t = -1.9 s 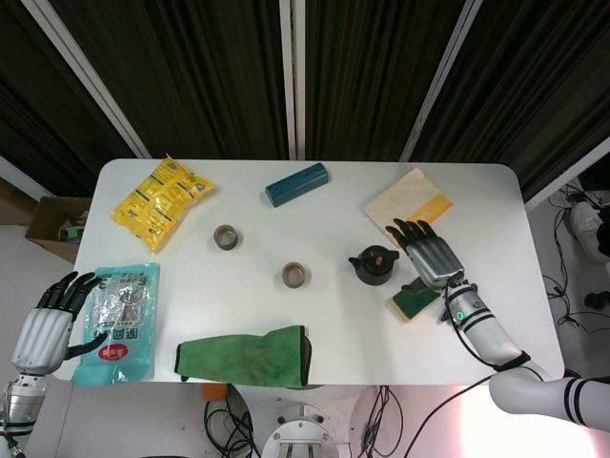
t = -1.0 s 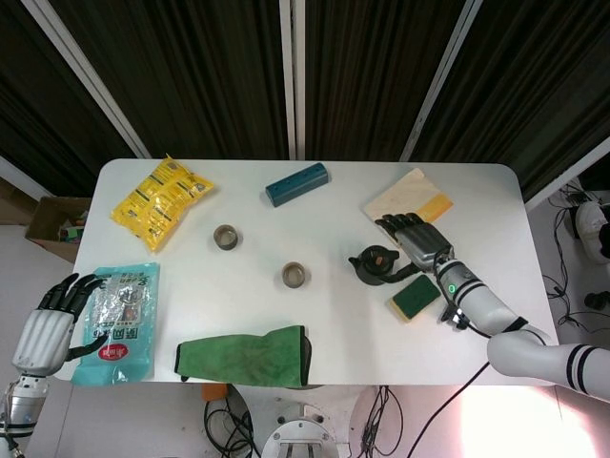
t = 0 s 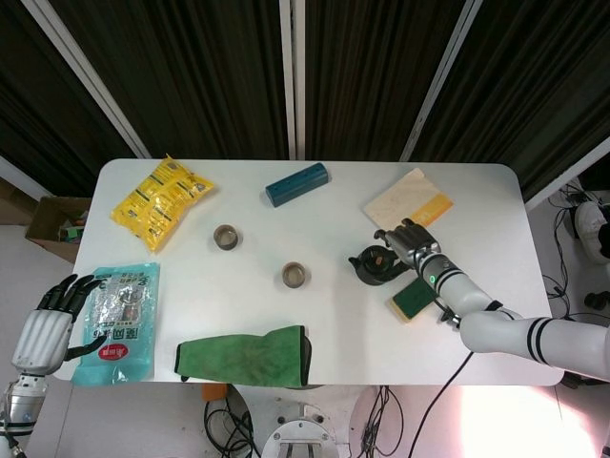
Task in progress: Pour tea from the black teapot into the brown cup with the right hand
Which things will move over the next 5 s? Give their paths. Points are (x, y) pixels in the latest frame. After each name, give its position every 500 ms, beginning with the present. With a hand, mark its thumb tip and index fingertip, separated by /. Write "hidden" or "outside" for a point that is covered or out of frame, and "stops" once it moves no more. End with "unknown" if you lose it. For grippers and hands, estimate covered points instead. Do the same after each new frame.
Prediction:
right robot hand: (374, 278)/(375, 237) (370, 275)/(373, 243) (366, 274)/(369, 247) (364, 274)/(368, 249) (363, 274)/(370, 251) (360, 276)/(371, 253) (358, 280)/(374, 254) stops

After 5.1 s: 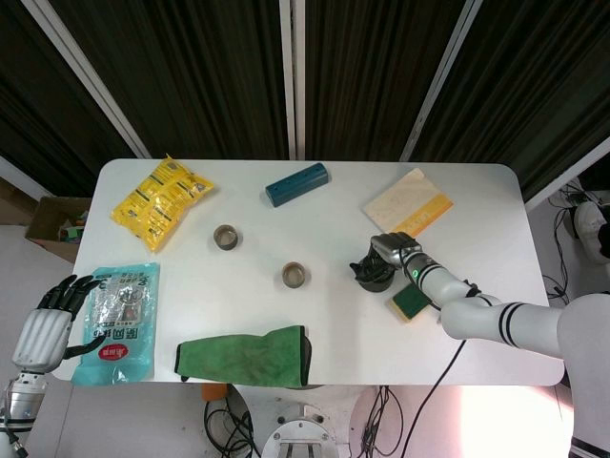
black teapot: (376, 271) (373, 273) (373, 272) (377, 269) (381, 265) (385, 261) (386, 261) (386, 263) (388, 262) stops
right robot hand: (356, 278)/(374, 255) (353, 274)/(374, 254) (354, 269)/(375, 251) (357, 262)/(377, 246) (360, 258)/(379, 242) (367, 256)/(382, 239) (368, 256)/(383, 239) (366, 257)/(382, 239) (365, 256)/(383, 239) (365, 251)/(383, 238) (363, 245)/(381, 235)

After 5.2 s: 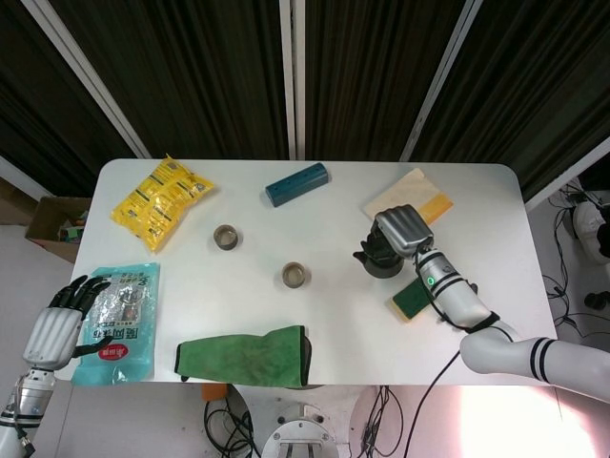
black teapot: (383, 256) (368, 251) (349, 245) (323, 254) (320, 255) (321, 257) (318, 256) (315, 254) stops
left robot hand: (112, 337)/(111, 282) (112, 336)/(110, 281) (111, 334)/(109, 280) (109, 332)/(106, 280) (108, 333)/(105, 280) (107, 333)/(103, 281) (105, 334)/(100, 281) stops
right robot hand: (361, 243)/(379, 234) (348, 241)/(363, 230) (328, 240)/(340, 227) (301, 254)/(311, 239) (297, 257)/(304, 243) (297, 261)/(303, 249) (296, 265)/(299, 253) (294, 266)/(296, 255) stops

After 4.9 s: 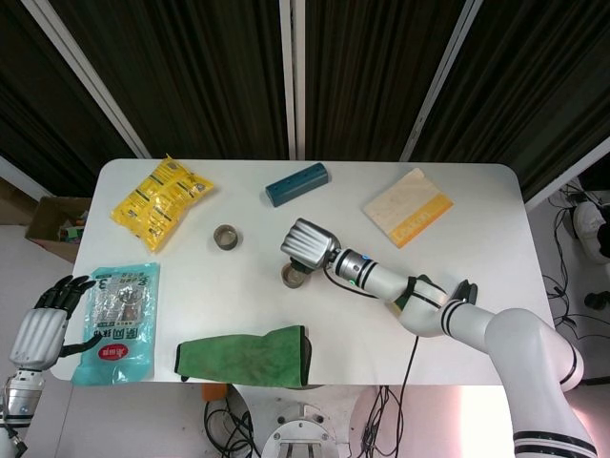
black teapot: (315, 251) (315, 250) (316, 250) (317, 249) (317, 249) (316, 250) (314, 251) (320, 249) (341, 248) (369, 252) (372, 260)
right robot hand: (292, 265)/(294, 256) (292, 265)/(294, 256) (293, 265)/(295, 256) (293, 265)/(295, 256) (293, 265)/(294, 256) (292, 266)/(293, 257) (291, 264)/(293, 253) (296, 251)/(304, 239) (325, 238)/(340, 224) (354, 242)/(369, 229) (356, 253)/(368, 239)

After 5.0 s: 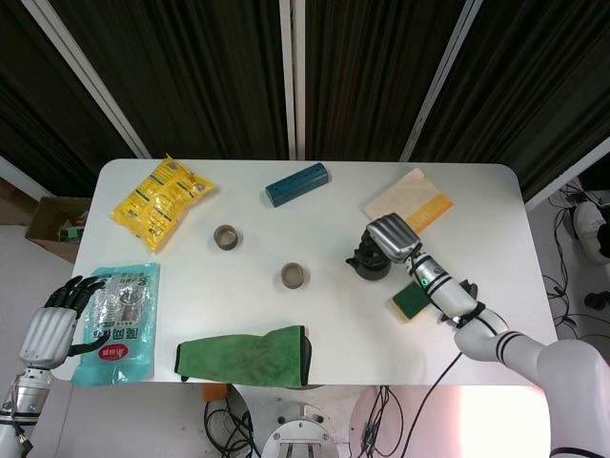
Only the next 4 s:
right robot hand: (356, 253)/(368, 239) (356, 255)/(369, 241) (356, 255)/(369, 241) (358, 256)/(369, 241) (354, 263)/(368, 241) (353, 263)/(366, 240) (353, 263)/(362, 234) (368, 271)/(370, 227) (443, 312)/(463, 252)

